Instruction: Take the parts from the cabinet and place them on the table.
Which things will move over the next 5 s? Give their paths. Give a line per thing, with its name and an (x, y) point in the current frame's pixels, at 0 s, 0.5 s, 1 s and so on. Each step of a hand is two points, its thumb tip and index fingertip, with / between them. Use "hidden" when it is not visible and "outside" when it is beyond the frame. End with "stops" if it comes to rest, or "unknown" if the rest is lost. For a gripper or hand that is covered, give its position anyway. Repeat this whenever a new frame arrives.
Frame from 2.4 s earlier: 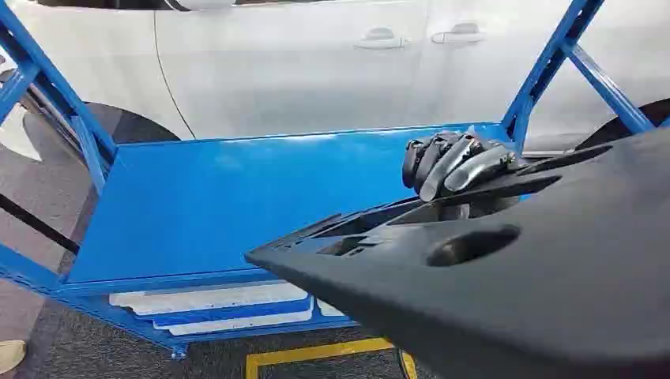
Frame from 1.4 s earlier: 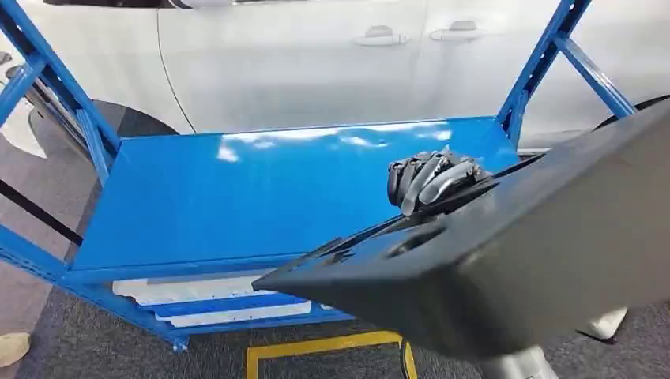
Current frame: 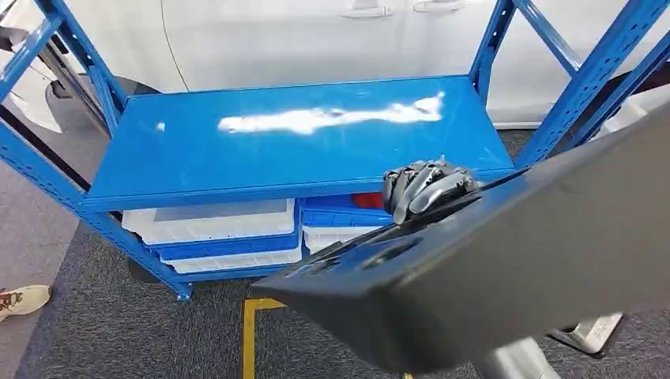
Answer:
black plastic license plate holder: (497, 251) (478, 217) (462, 214) (461, 253) (483, 293) (477, 299) (428, 301) (425, 306) (461, 317) (506, 310) (502, 260)
right robot hand: (417, 237)/(412, 210) (408, 226)/(402, 201) (403, 230)/(396, 205) (404, 249)/(396, 224) (403, 259)/(395, 232) (402, 264)/(392, 241) (381, 271)/(371, 246) (386, 277)/(377, 252) (428, 290)/(421, 266) (480, 292)/(473, 267) (477, 260)/(471, 235)

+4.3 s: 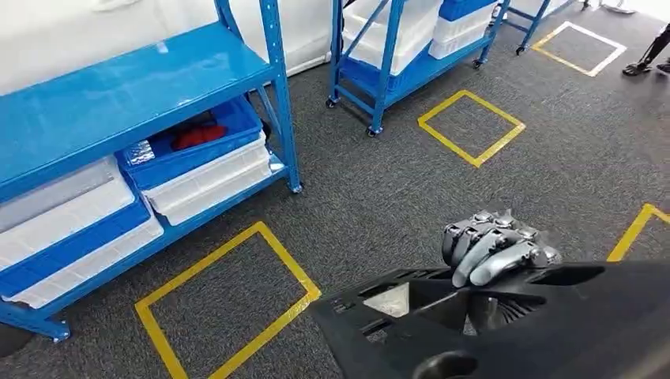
black plastic license plate holder: (508, 330) (504, 280) (500, 230) (496, 191) (492, 191) (487, 193) (483, 188) (484, 187) (489, 192) (493, 198) (494, 204)
right robot hand: (481, 305)/(474, 280) (478, 273)/(472, 247) (476, 240)/(470, 215) (472, 215)/(466, 190) (462, 218)/(456, 192) (455, 221)/(450, 195) (451, 217)/(446, 191) (455, 215)/(449, 190) (464, 218)/(458, 193) (470, 222)/(463, 197) (469, 228)/(462, 201)

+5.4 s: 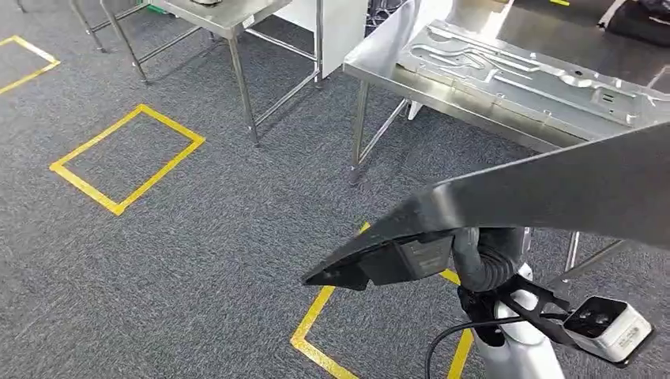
black plastic license plate holder: (492, 206) (492, 207) (490, 195) (490, 188) (490, 193) (490, 193) (492, 193) (494, 194) (495, 191) (496, 193) (495, 198)

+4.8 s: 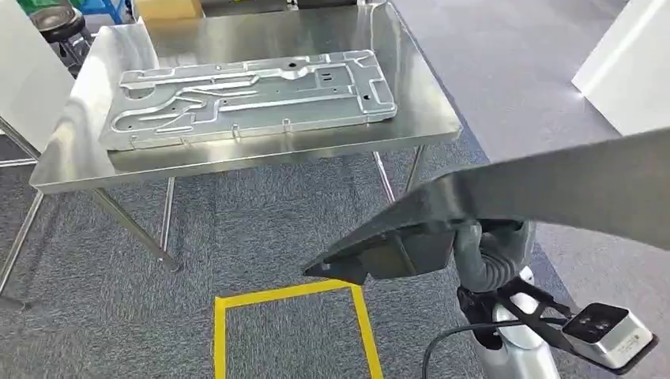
black plastic license plate holder: (496, 200) (494, 196) (491, 193) (487, 184) (471, 126) (446, 101) (426, 111) (413, 139) (385, 149) (358, 178) (349, 179)
right robot hand: (470, 225)/(464, 199) (468, 221)/(462, 195) (466, 218)/(460, 193) (464, 211)/(455, 188) (456, 159)/(438, 144) (414, 102)/(411, 82) (383, 95)/(388, 73) (371, 131)/(372, 109) (328, 160)/(328, 133) (304, 182)/(289, 146) (301, 199)/(293, 142)

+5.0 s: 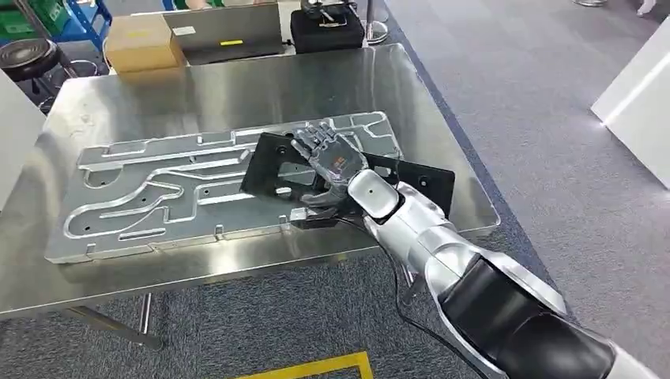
black plastic license plate holder: (349, 179) (356, 178) (363, 186) (364, 173) (355, 147) (349, 125) (342, 102) (341, 83) (333, 69) (346, 60) (346, 57)
right robot hand: (301, 199)/(293, 142) (317, 119)/(337, 42) (509, 213)/(577, 143) (582, 348)/(618, 294) outside outside outside outside outside outside outside

